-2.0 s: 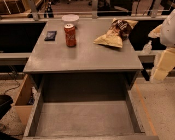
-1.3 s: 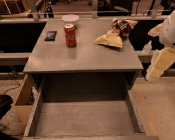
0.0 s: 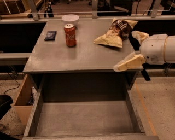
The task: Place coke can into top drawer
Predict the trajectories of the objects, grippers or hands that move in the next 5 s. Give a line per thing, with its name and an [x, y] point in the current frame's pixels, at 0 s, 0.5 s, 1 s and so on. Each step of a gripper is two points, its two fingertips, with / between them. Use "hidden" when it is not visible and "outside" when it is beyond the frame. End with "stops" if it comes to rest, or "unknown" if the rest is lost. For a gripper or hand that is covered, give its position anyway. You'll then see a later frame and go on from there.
red coke can: [70, 35] [70, 35] [70, 35] [70, 35] [70, 35] [70, 35] [70, 35] [71, 34] [71, 34] [70, 33] [69, 31]
robot gripper: [115, 69]/[133, 33] [110, 66]/[128, 33] [99, 61]/[117, 31] [85, 54]/[103, 28] [71, 47]/[89, 26] [67, 43]/[84, 26] [64, 40]/[81, 25] [64, 37]/[77, 26] [64, 33]/[72, 27] [63, 33]/[71, 26] [63, 31]/[71, 24]

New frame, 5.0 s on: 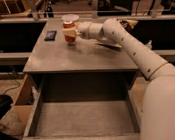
red coke can: [69, 31] [75, 35] [81, 39] [87, 49] [92, 71] [96, 76] [93, 80] [82, 95] [74, 105] [68, 109] [67, 110]
robot gripper: [63, 31]/[71, 24] [68, 36]/[77, 27] [73, 41]/[82, 30] [79, 52]/[88, 39] [83, 73]/[93, 59] [87, 79]/[96, 65] [84, 83]/[94, 69] [74, 99]/[82, 85] [67, 110]/[73, 95] [62, 114]/[68, 99] [61, 116]/[66, 101]

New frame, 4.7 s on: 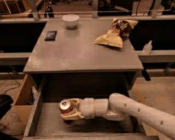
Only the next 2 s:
robot gripper: [61, 116]/[66, 101] [61, 116]/[66, 101] [60, 116]/[66, 101] [60, 119]/[65, 100] [60, 127]/[65, 97]

